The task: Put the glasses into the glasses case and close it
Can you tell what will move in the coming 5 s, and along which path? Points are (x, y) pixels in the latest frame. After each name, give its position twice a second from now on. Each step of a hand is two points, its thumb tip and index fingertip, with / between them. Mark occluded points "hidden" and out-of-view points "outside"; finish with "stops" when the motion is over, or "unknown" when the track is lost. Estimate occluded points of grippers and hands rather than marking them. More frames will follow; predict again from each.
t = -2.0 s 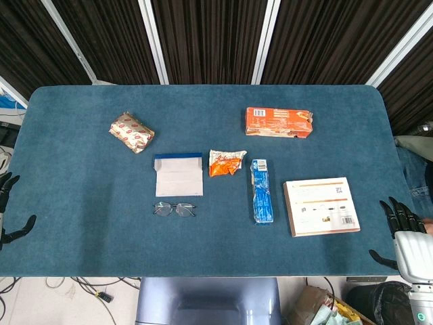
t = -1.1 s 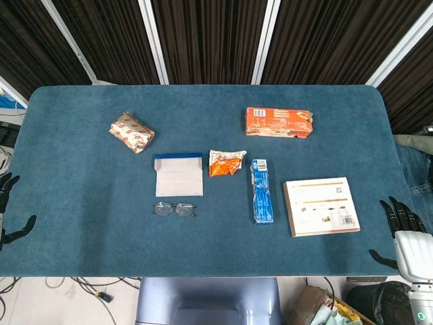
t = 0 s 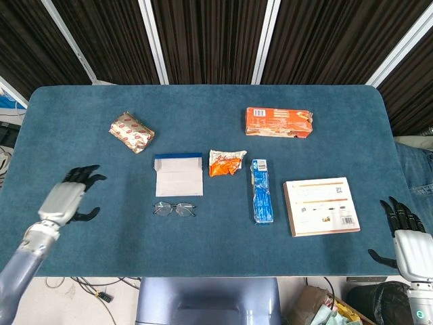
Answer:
thin metal-framed glasses: (175, 209) (175, 209) (175, 209) (175, 209) (175, 209) (174, 209) (174, 209) (174, 208) (178, 198) (179, 185) (178, 175)
left robot hand: (99, 208)/(106, 178) (148, 209)/(155, 192) (166, 207)/(170, 197) (171, 208)/(174, 201) (173, 208)/(175, 203) (174, 208)/(175, 204) (174, 207)/(175, 203) (173, 205)/(175, 202) (177, 196)/(179, 192) (178, 185)/(180, 180) (177, 175)/(178, 170)

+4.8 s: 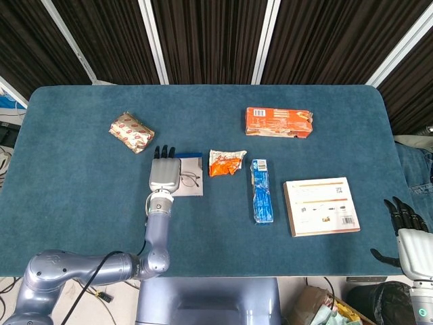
thin metal-framed glasses: (179, 178) (176, 169) (178, 169) stops
left robot hand: (178, 178)/(179, 173) (174, 169)/(175, 164) (176, 170)/(177, 165) (177, 169)/(178, 164) (177, 169)/(178, 162) (183, 170)/(183, 151) (176, 173)/(180, 147) (170, 183)/(176, 155) (171, 189)/(177, 162) (174, 191)/(179, 164) (175, 191)/(181, 165)

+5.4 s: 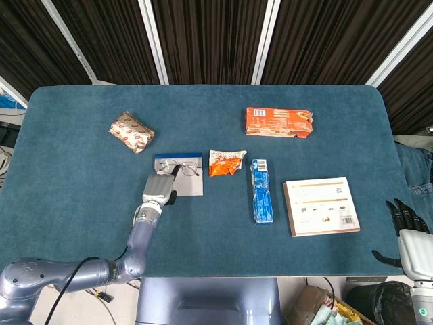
left robot hand: (176, 191)/(181, 165) (175, 190)/(180, 165) (174, 190)/(180, 164) (174, 188)/(180, 162) (174, 187)/(179, 160) (174, 185)/(178, 159) (174, 185)/(179, 159) (175, 191)/(180, 163) (173, 200)/(181, 167) (170, 199)/(181, 167) (170, 196)/(183, 166)

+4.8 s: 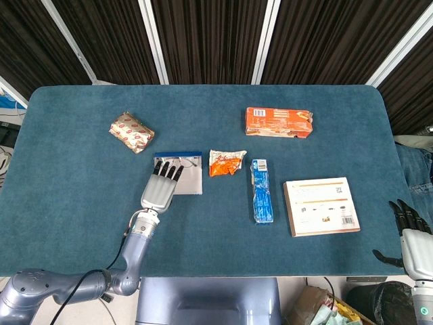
blue glasses case with pale lining: (178, 173) (178, 173) (178, 173) (179, 171) (179, 169) (180, 165) (180, 160) (180, 160) (180, 160) (181, 160) (180, 165)
left robot hand: (169, 197)/(183, 166) (171, 194)/(184, 167) (172, 190)/(183, 166) (173, 188)/(183, 164) (173, 186)/(183, 164) (174, 181)/(183, 162) (173, 173)/(178, 158) (173, 173)/(177, 160) (173, 173)/(177, 162) (173, 173)/(178, 163) (171, 175)/(174, 165)

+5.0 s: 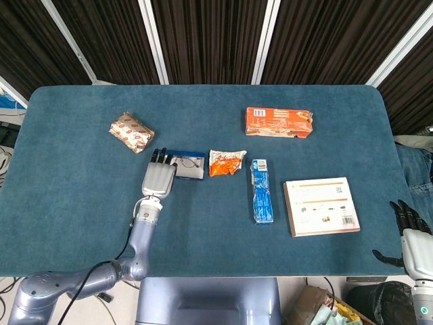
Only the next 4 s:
thin metal-framed glasses: (180, 161) (172, 174) (172, 175) (173, 175) hidden hidden hidden hidden hidden
blue glasses case with pale lining: (181, 165) (174, 175) stops
left robot hand: (172, 175)/(175, 165) (160, 183)/(162, 170) (162, 185)/(165, 169) (164, 183)/(168, 166) (164, 178)/(168, 162) (165, 175)/(169, 160) (167, 172)/(170, 157) (168, 170)/(170, 155) (170, 168)/(175, 144)

